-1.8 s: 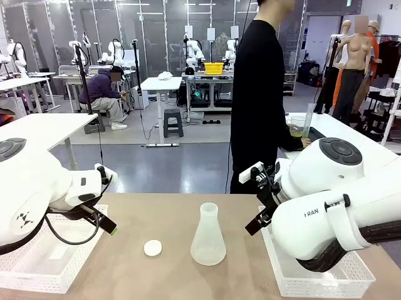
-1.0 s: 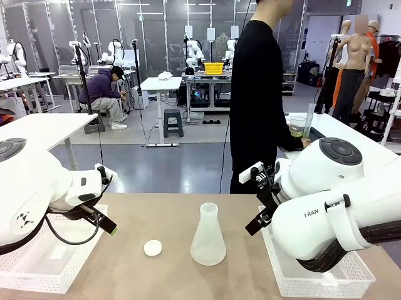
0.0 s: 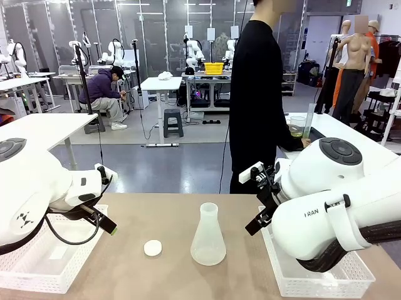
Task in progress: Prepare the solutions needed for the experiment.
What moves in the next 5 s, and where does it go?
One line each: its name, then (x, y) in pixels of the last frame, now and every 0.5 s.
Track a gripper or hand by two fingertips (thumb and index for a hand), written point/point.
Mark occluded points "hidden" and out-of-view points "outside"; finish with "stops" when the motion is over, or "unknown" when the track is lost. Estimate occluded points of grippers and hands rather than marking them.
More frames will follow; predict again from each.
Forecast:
plastic graduated cylinder: (308, 123) (308, 123) (308, 123) (308, 123) (308, 123) hidden hidden hidden hidden (286, 118) (259, 121)
clear plastic measuring beaker: (298, 127) (298, 127) (298, 127) (298, 127) (298, 127) hidden hidden hidden (298, 127) (299, 126) (289, 125)
hand on the left: (309, 140)/(310, 144) outside outside outside outside outside outside outside outside (289, 125)/(291, 129) (261, 128)/(263, 132)
robot's left gripper: (114, 231)/(94, 217) (110, 222)/(88, 208) (114, 220)/(91, 209) (115, 212)/(91, 208) (114, 199)/(94, 204) (113, 200)/(93, 207) (106, 186)/(91, 202) (105, 182)/(90, 199) (106, 169)/(101, 191) (93, 162)/(97, 188) (88, 168)/(92, 196)
robot's right gripper: (271, 216)/(250, 231) (287, 208)/(262, 221) (288, 198)/(261, 207) (285, 202)/(257, 206) (266, 206)/(240, 199) (264, 205)/(239, 195) (258, 200)/(238, 185) (259, 199)/(239, 183) (257, 192)/(241, 174) (252, 188)/(240, 168) (249, 185)/(244, 164)

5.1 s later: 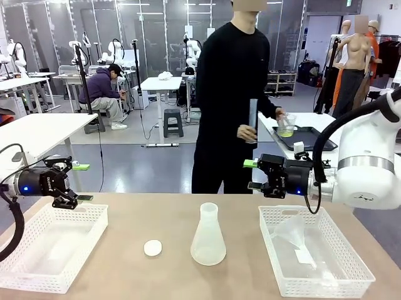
plastic graduated cylinder: (253, 122) (213, 127) (181, 133) (181, 147) (176, 158) (170, 161) (167, 163) (167, 166) (165, 168) (169, 169) (165, 170)
clear plastic measuring beaker: (286, 125) (244, 130) (211, 138) (218, 157) (221, 167) (212, 168) (209, 169) (217, 167) (219, 163) (217, 168) (209, 177)
hand on the left: (254, 129)/(256, 133) (217, 133)/(217, 137) (186, 139)/(185, 144) (186, 154)/(184, 160) (182, 165)/(179, 172) (177, 170)/(174, 176) (174, 171)/(170, 177) (173, 174)/(171, 180) (172, 177)/(171, 182) (175, 178)/(174, 183) (172, 179)/(169, 185)
hand on the right: (280, 114)/(286, 116) (244, 118)/(249, 121) (216, 124)/(220, 129) (224, 139)/(230, 146) (227, 148)/(233, 156) (218, 148)/(224, 156) (216, 149)/(222, 157) (221, 147)/(227, 153) (221, 144)/(227, 149) (220, 149)/(225, 154) (216, 158)/(221, 165)
robot's right gripper: (248, 185)/(244, 164) (247, 195)/(249, 169) (248, 196)/(250, 168) (248, 196)/(250, 169) (257, 200)/(251, 180) (280, 205)/(272, 197) (283, 205)/(276, 200) (288, 180)/(290, 193) (282, 183)/(288, 198) (282, 185)/(288, 199) (281, 199)/(292, 211)

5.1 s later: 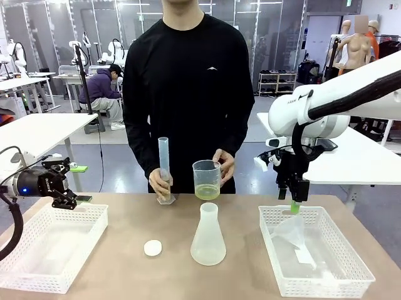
clear plastic funnel: (293, 236) (293, 236) (293, 236) (293, 235) (293, 234) (294, 225) (299, 206) (306, 182) (313, 157) (299, 155) (286, 153)
clear plastic measuring beaker: (207, 179) (207, 181) (209, 178) (210, 176) (211, 174) (215, 173) stops
hand on the right: (215, 160)/(221, 167) (214, 161)/(220, 167) (215, 157)/(221, 164) (216, 156)/(222, 162) (217, 154)/(222, 161) (221, 153)/(226, 159) stops
robot's right gripper: (282, 201)/(293, 213) (285, 210)/(299, 221) (288, 223)/(304, 233) (293, 230)/(305, 237) (299, 229)/(304, 232) (302, 225)/(304, 226) (305, 199)/(306, 200) (319, 160)/(320, 162) (318, 156)/(318, 158) (319, 156)/(319, 159) (311, 156)/(312, 158)

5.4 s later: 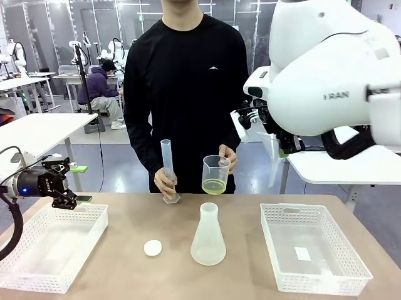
clear plastic funnel: (276, 151) (241, 156) (220, 159) (217, 165) (216, 171) (214, 177) (212, 185) (211, 192) (209, 197) (209, 199) (208, 200)
robot's right gripper: (280, 153)/(281, 156) (241, 153)/(243, 156) (225, 158)/(227, 161) (226, 159)/(228, 162) (222, 169)/(224, 172) (222, 174)/(224, 177) (218, 183)/(220, 185) (215, 194)/(217, 197) (215, 199)/(217, 202) (215, 203)/(217, 205) (211, 198)/(221, 209)

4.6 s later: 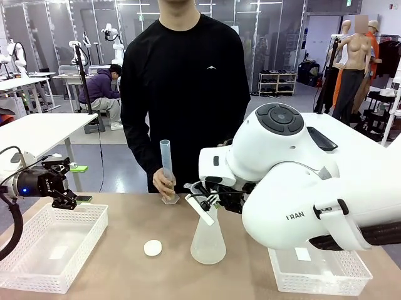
plastic graduated cylinder: (167, 172) (169, 172) (169, 172) (167, 172) (165, 171) (163, 171) (147, 161) (160, 164) stops
clear plastic measuring beaker: hidden hidden hidden hidden hidden (224, 174) (236, 155) (234, 156) (234, 161) (236, 163) (238, 161)
hand on the left: (175, 179)/(172, 185) (175, 179)/(173, 185) (176, 179)/(174, 185) (174, 179)/(171, 185) (172, 179)/(168, 184) (170, 178)/(165, 184) (153, 162)/(147, 172) (155, 157)/(153, 174) (158, 159)/(154, 175) stops
hand on the right: (220, 151)/(226, 158) (221, 151)/(226, 158) (221, 151)/(227, 158) outside outside outside (237, 133)/(241, 139) (234, 131)/(239, 136) (230, 137)/(236, 142) (226, 141)/(234, 145) (226, 138)/(234, 141)
robot's right gripper: (215, 202)/(217, 205) (209, 196)/(221, 211) (206, 195)/(224, 216) (205, 194)/(224, 216) (205, 192)/(223, 214) (213, 163)/(230, 188) (264, 165)/(274, 189) (291, 172)/(295, 191) (288, 172)/(292, 191) (311, 190)/(311, 194) (310, 198)/(310, 181)

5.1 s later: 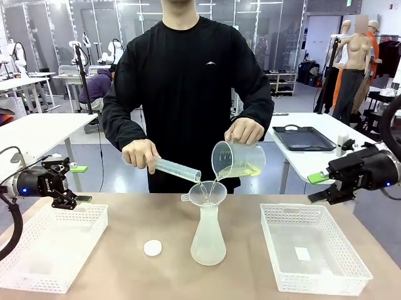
clear plastic measuring beaker: (238, 160) (239, 159) (239, 158) (240, 157) (239, 157) (236, 159) (230, 168) (224, 175) (220, 168) (216, 161) (216, 160)
hand on the left: (159, 157)/(152, 173) (159, 156)/(152, 171) (160, 153)/(152, 168) (161, 151)/(153, 166) (162, 152)/(154, 167) (163, 155)/(157, 170) (166, 161)/(160, 170) (168, 165)/(162, 170) (165, 165)/(160, 171) (162, 165)/(158, 171) (164, 164)/(161, 171)
hand on the right: (226, 137)/(234, 141) (225, 137)/(233, 140) (222, 139)/(230, 140) (221, 138)/(228, 139) (223, 136)/(231, 138) (229, 135)/(237, 139) (228, 147)/(235, 151) (227, 155)/(233, 160) (223, 149)/(229, 154) (220, 143)/(226, 148) (220, 141)/(226, 146)
robot's right gripper: (309, 200)/(309, 181) (299, 205)/(304, 181) (292, 211)/(298, 186) (293, 211)/(299, 185) (293, 211)/(299, 185) (293, 211)/(299, 185) (293, 211)/(299, 185) (293, 211)/(299, 185) (293, 211)/(299, 186) (294, 206)/(295, 183) (285, 183)/(275, 164)

